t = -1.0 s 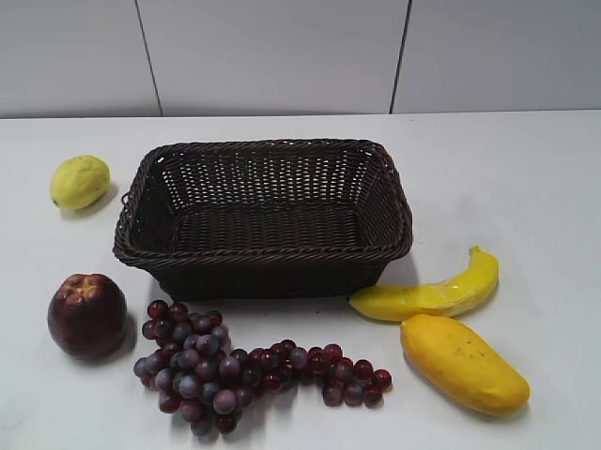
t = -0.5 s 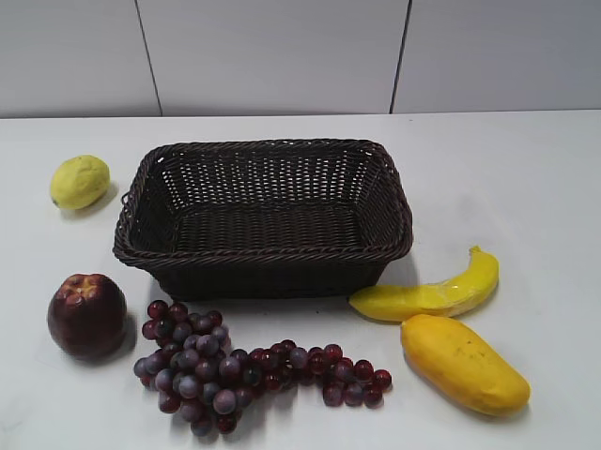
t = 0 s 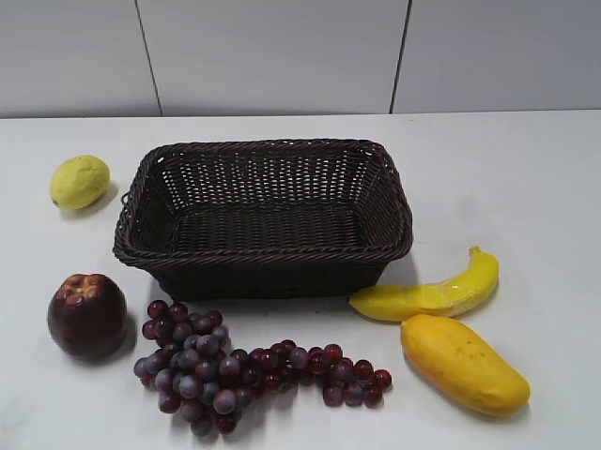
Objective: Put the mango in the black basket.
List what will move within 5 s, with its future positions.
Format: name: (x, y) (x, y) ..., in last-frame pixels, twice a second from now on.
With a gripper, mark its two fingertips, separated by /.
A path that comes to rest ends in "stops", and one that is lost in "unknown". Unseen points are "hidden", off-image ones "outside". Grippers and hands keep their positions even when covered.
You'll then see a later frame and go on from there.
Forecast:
orange-yellow mango: (464, 365) (464, 365) (464, 365) (464, 365) (464, 365) (465, 292) (467, 219) (348, 134) (267, 179) (263, 211) (265, 221)
robot's right gripper: outside outside outside (513, 379)/(559, 338) (471, 388)/(508, 348) (477, 395)/(508, 359) (482, 277)/(512, 240) (370, 143)/(385, 108) (277, 203)/(277, 166) (289, 229)/(286, 193) (293, 215)/(293, 174)

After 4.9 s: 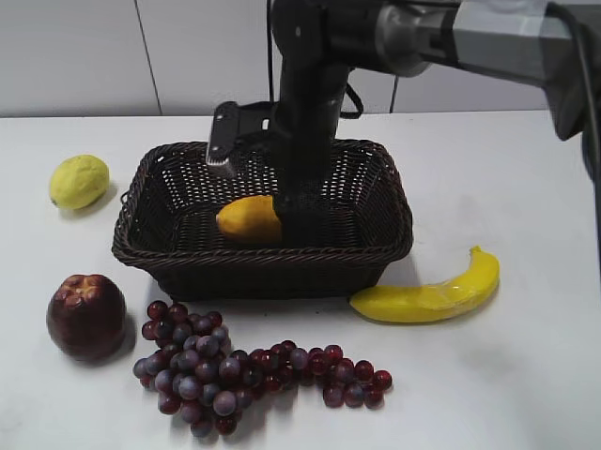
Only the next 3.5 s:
robot's right gripper: (295, 233)/(292, 192) (316, 98)/(347, 63) (480, 38)/(535, 28) (566, 126)/outside outside outside outside outside

